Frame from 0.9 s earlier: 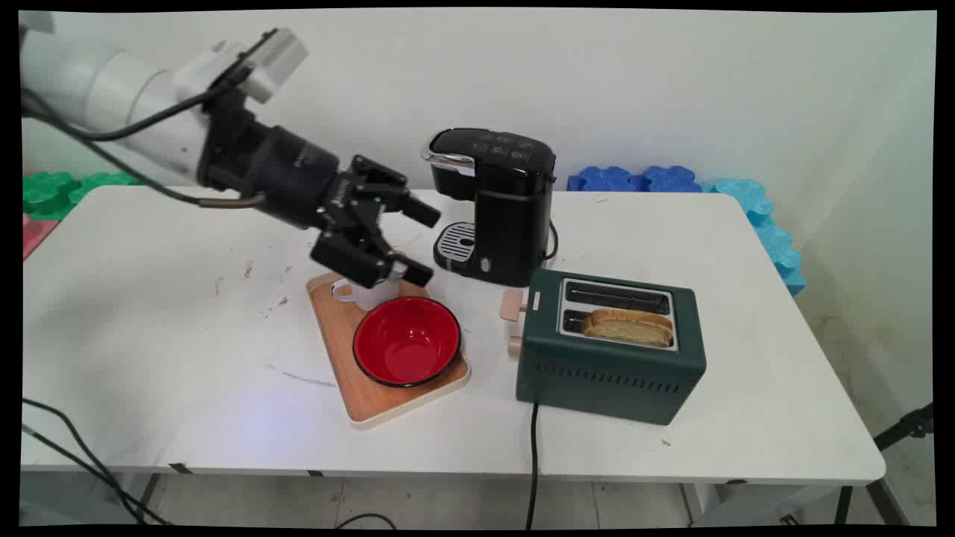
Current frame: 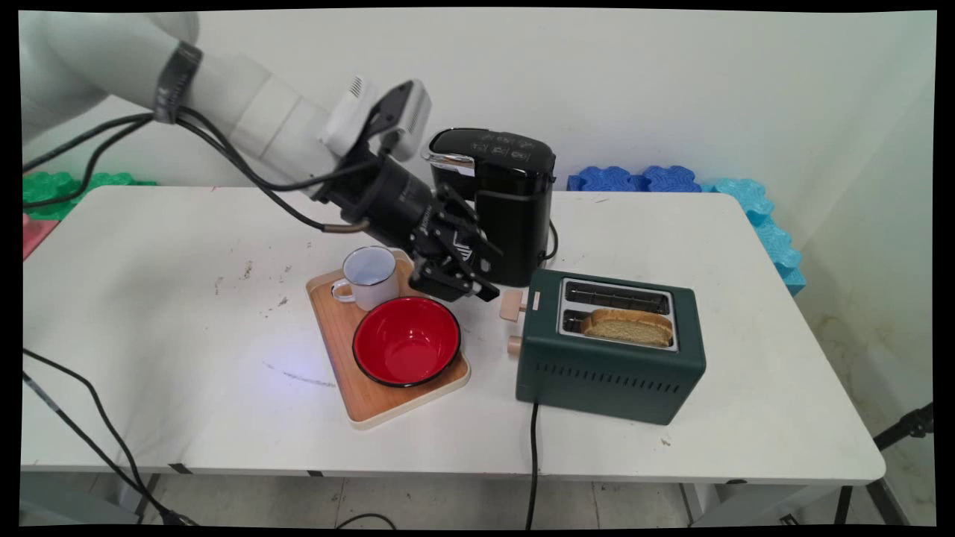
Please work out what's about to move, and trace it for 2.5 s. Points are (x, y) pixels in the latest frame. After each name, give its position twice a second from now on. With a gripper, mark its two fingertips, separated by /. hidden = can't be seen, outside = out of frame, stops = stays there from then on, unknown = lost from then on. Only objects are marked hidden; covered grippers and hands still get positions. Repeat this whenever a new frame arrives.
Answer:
black robot gripper: (494, 295)/(498, 257) (501, 300)/(504, 290) (504, 312)/(507, 304) (514, 310)/(517, 303) stops

